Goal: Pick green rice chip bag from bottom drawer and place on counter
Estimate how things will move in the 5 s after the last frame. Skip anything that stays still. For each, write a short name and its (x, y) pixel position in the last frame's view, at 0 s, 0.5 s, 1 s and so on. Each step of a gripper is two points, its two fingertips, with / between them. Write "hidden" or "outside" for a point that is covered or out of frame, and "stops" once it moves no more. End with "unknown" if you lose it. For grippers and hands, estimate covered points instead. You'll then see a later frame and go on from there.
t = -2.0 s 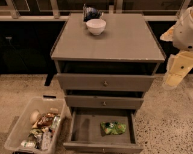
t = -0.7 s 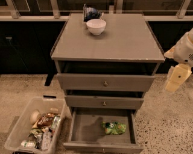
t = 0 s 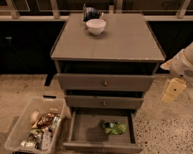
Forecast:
robot gripper: (161, 66)/(165, 103) (160, 81)/(162, 122) (154, 102)/(155, 137) (145, 126)/(146, 150) (135, 148)/(136, 153) (132, 152)/(132, 153) (131, 153)/(130, 153) (128, 149)/(126, 153) (123, 138)/(121, 153) (119, 128)/(117, 153) (118, 127)/(115, 153)

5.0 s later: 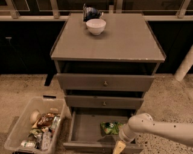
robot gripper: (118, 127)/(115, 153) (114, 120)/(111, 145) (114, 117)/(110, 140) (115, 115)/(111, 137) (116, 114)/(112, 134) (118, 114)/(114, 133) (118, 115)/(114, 134) (117, 120)/(113, 137) (116, 122)/(112, 138) (116, 126)/(113, 135) (115, 127)/(114, 134)

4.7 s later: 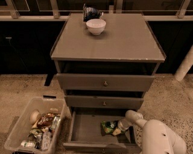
green rice chip bag: (113, 128) (113, 128) (112, 128) (114, 122) (116, 117) (118, 114) (118, 118) (119, 119) (121, 117) (123, 114) (124, 112)
robot gripper: (115, 127)/(114, 134) (115, 128)/(114, 134) (115, 128)/(113, 134) (117, 121)/(116, 128) (120, 113)/(118, 122) (121, 109)/(120, 119) (122, 111)/(121, 122) (123, 112)/(122, 123) (126, 109)/(124, 122) (129, 106)/(127, 120) (130, 104)/(127, 119)

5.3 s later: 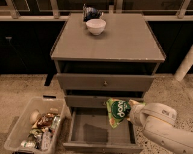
green rice chip bag: (123, 111) (117, 99) (115, 95) (117, 82) (118, 65) (114, 57) (113, 54) (119, 51) (123, 46) (126, 42) (125, 42)
robot gripper: (129, 102)/(127, 118) (124, 87)/(122, 106) (122, 82)/(121, 103) (123, 69)/(123, 90) (124, 51)/(123, 71) (120, 43)/(119, 61) (119, 40)/(118, 58) (124, 40)/(123, 55) (128, 37)/(127, 50) (131, 34)/(130, 46) (130, 34)/(129, 46)

